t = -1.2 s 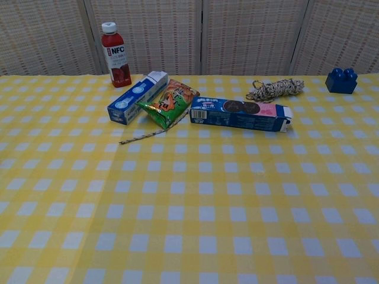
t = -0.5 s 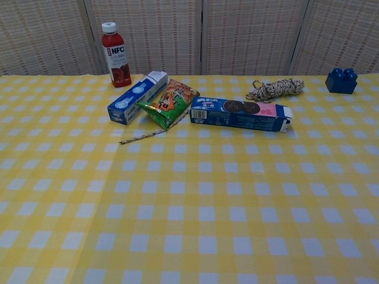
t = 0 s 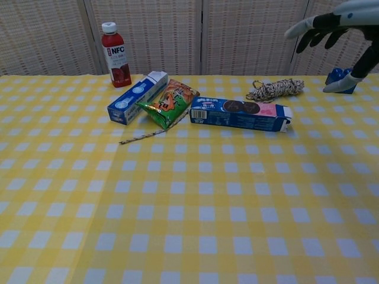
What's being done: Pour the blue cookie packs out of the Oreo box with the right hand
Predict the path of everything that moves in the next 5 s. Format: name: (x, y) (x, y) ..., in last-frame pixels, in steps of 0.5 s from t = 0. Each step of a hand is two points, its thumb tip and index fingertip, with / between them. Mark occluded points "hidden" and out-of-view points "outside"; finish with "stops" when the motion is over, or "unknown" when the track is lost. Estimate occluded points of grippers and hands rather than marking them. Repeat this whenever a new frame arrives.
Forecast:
blue and pink Oreo box: (240, 114) (240, 114) (240, 114) (240, 114) (239, 114) (239, 115) (229, 118) (201, 116) (162, 89) (164, 58) (215, 67)
blue cookie pack: hidden hidden hidden hidden hidden hidden hidden hidden hidden (141, 152) (126, 164)
five-fingered robot hand: (324, 90)/(286, 36) (262, 99)/(235, 58) (239, 111)/(220, 79) (224, 120)/(209, 91) (207, 121)/(196, 96) (204, 121)/(194, 99) (195, 122)/(185, 100) (172, 113)/(159, 86) (146, 61)/(134, 37) (159, 13)/(151, 2) (216, 43)/(208, 13)

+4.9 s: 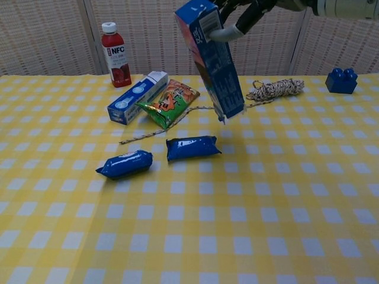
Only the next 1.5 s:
blue and pink Oreo box: (211, 59) (242, 114) (250, 125) (250, 125)
five-fingered robot hand: (211, 36)/(206, 7) (248, 89)/(221, 54) (278, 96)/(247, 53) outside

